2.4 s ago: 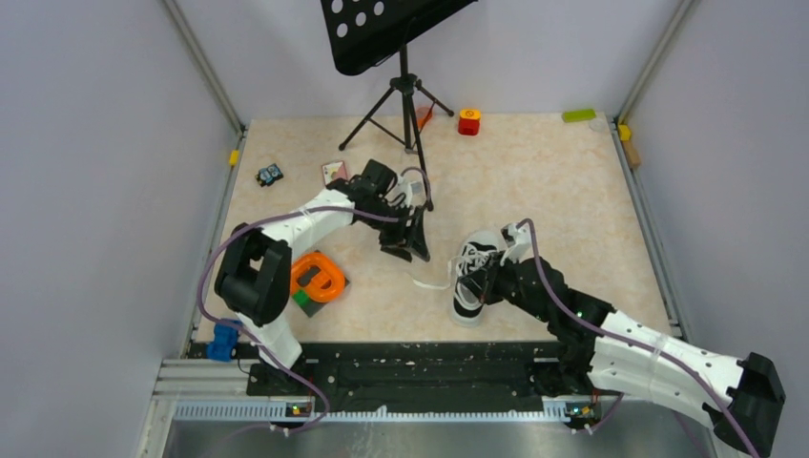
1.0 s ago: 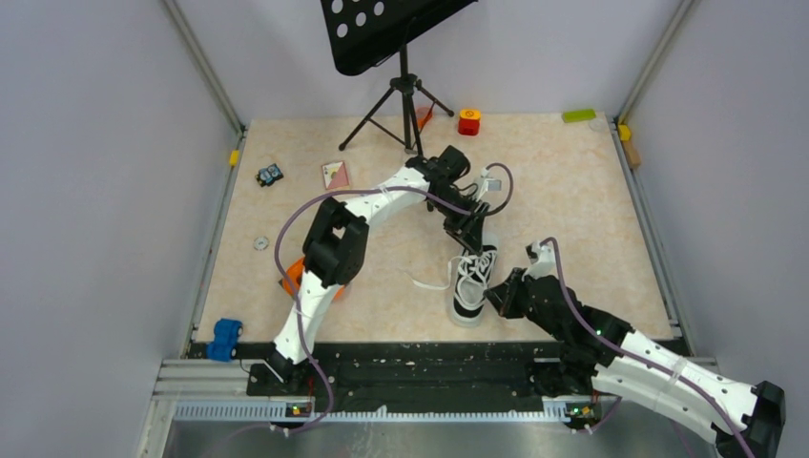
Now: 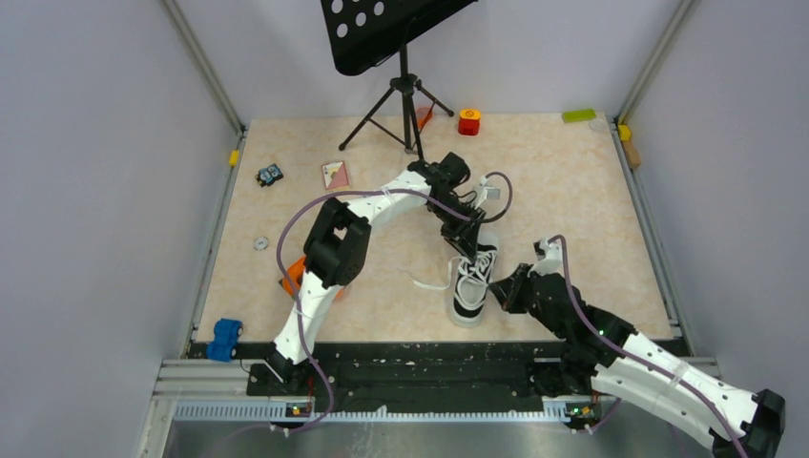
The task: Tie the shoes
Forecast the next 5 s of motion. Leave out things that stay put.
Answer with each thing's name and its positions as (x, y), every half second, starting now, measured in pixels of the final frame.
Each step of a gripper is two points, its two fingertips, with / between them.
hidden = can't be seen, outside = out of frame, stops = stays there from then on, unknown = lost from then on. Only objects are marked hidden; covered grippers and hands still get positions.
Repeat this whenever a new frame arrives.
robot's right gripper: (491, 284)/(491, 284) (489, 282)/(489, 282) (488, 275)/(488, 275) (479, 281)/(479, 281) (484, 281)/(484, 281) (476, 275)/(476, 275) (472, 269)/(472, 269) (478, 263)/(478, 263) (477, 257)/(477, 257) (473, 256)/(485, 258) (483, 255)/(496, 258)

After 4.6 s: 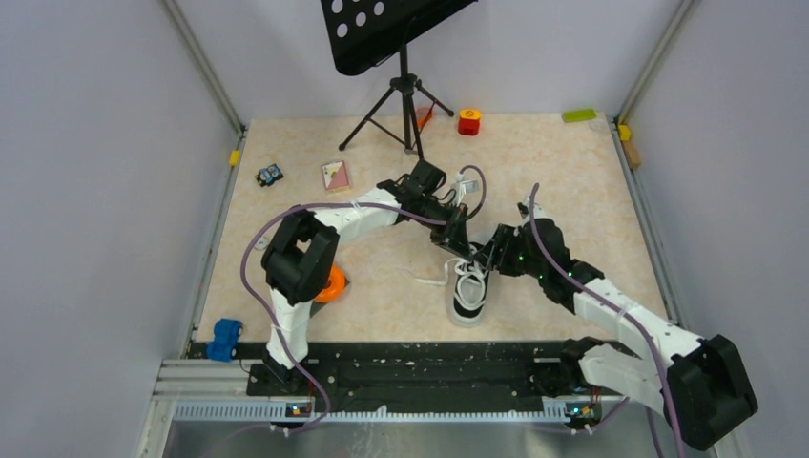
robot's left gripper: (472, 259)/(472, 259) (472, 261)/(472, 261) (473, 271)/(473, 271) (470, 275)/(470, 275) (470, 276)/(470, 276) (469, 276)/(469, 276) (466, 280)/(466, 280) (457, 272)/(466, 277) (419, 259)/(434, 263) (402, 272)/(421, 269) (397, 259)/(397, 259)
robot's right gripper: (474, 256)/(487, 258) (484, 255)/(498, 258) (474, 241)/(487, 245) (470, 248)/(481, 253) (467, 252)/(476, 256) (476, 250)/(476, 250) (486, 236)/(486, 236) (500, 234)/(500, 234) (508, 230)/(508, 230) stops

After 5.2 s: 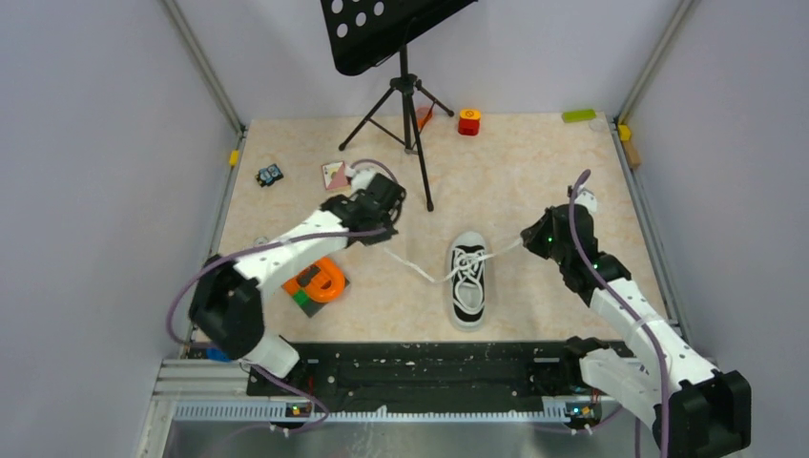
robot's left gripper: (382, 235)/(382, 235) (342, 230)/(342, 230) (343, 227)/(343, 227) (380, 196)/(380, 196) (381, 187)/(381, 187) (393, 211)/(414, 206) (420, 227)/(444, 229) (438, 223)/(460, 223) (444, 232)/(456, 231) (432, 231)/(432, 231) (375, 207)/(375, 207)
robot's right gripper: (524, 232)/(524, 232) (545, 233)/(545, 233) (548, 234)/(548, 234) (546, 224)/(546, 224) (534, 220)/(534, 220) (535, 216)/(535, 216) (536, 218)/(536, 218) (533, 219)/(533, 219) (532, 220)/(532, 220) (532, 219)/(532, 219) (538, 220)/(538, 220)

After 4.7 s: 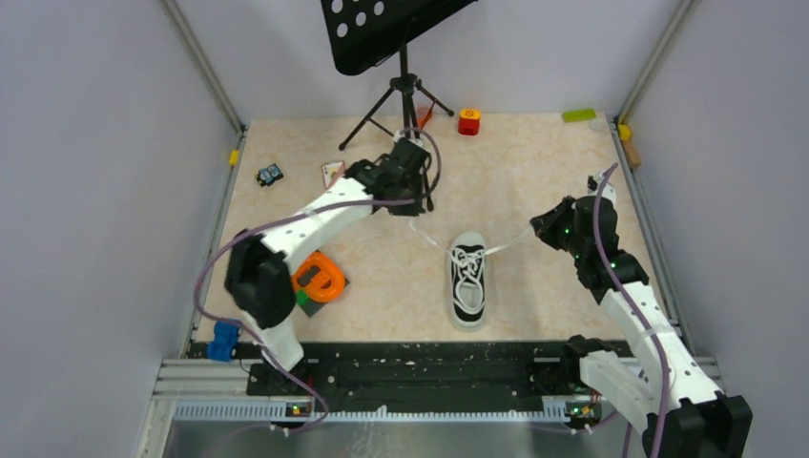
white shoelace: (468, 257) (463, 262) (462, 263) (459, 263) (456, 265) (454, 267) (460, 272) stops
robot's left gripper: (416, 213)/(416, 213) (370, 240)/(370, 240) (366, 256)/(366, 256) (346, 264)/(346, 264) (362, 277)/(362, 277) (392, 270)/(392, 270) (466, 251)/(466, 251) (533, 235)/(552, 238) (440, 202)/(468, 204) (403, 281)/(432, 284) (419, 294)/(440, 299)
robot's right gripper: (534, 220)/(534, 220) (537, 229)/(537, 229) (539, 230)/(539, 230) (540, 200)/(540, 200) (498, 202)/(498, 202) (373, 214)/(397, 208) (520, 187)/(557, 196) (593, 210)/(631, 233) (537, 239)/(571, 256) (518, 244)/(547, 264) (522, 241)/(550, 262)

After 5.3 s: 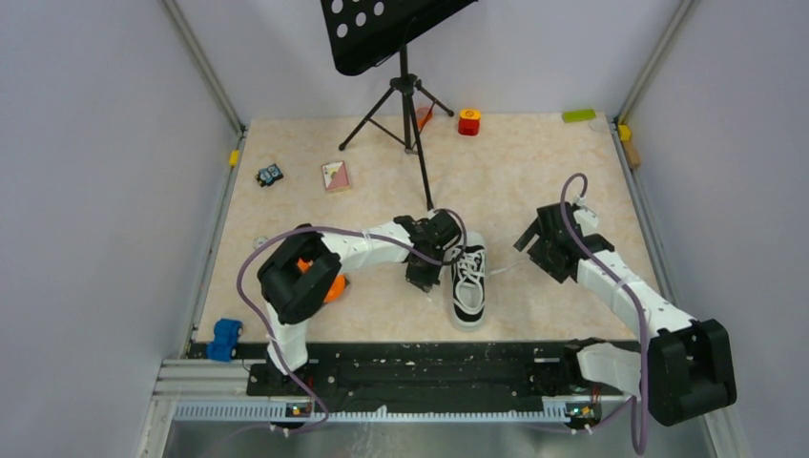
robot's left gripper: (426, 289)/(426, 289) (406, 255)/(406, 255) (405, 257)/(405, 257) (389, 241)/(389, 241) (376, 240)/(376, 240) (365, 247)/(365, 247) (358, 269)/(358, 269) (352, 258)/(352, 258) (348, 278)/(348, 278) (350, 258)/(350, 258) (352, 277)/(352, 277)
robot's right gripper: (521, 248)/(547, 268) (518, 250)/(543, 268) (533, 253)/(533, 253) (550, 217)/(550, 217) (579, 211)/(579, 211) (596, 237)/(596, 237) (590, 260)/(590, 260) (594, 265)/(594, 265) (601, 268)/(601, 268) (601, 253)/(601, 253) (601, 264)/(601, 264)

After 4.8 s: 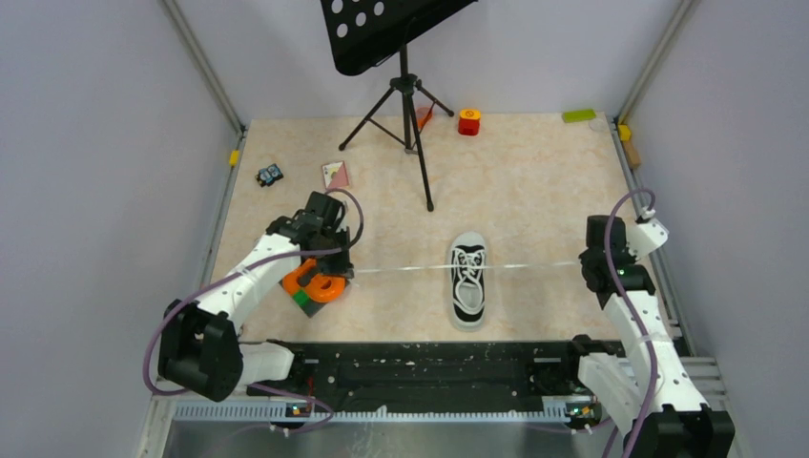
robot's left gripper: (351, 275)/(351, 275) (355, 277)/(355, 277) (354, 285)/(354, 285) (356, 280)/(356, 280) (352, 274)/(352, 274) (354, 284)/(354, 284) (347, 279)/(360, 272) (401, 253)/(419, 255) (371, 245)/(390, 239) (363, 260)/(381, 248) (366, 260)/(383, 248)
robot's right gripper: (600, 258)/(600, 258) (600, 263)/(600, 263) (595, 272)/(595, 272) (590, 275)/(590, 275) (596, 273)/(596, 273) (591, 278)/(591, 278) (579, 261)/(596, 281) (534, 230)/(554, 241) (448, 253)/(463, 244) (447, 267)/(456, 254) (448, 265)/(452, 258)

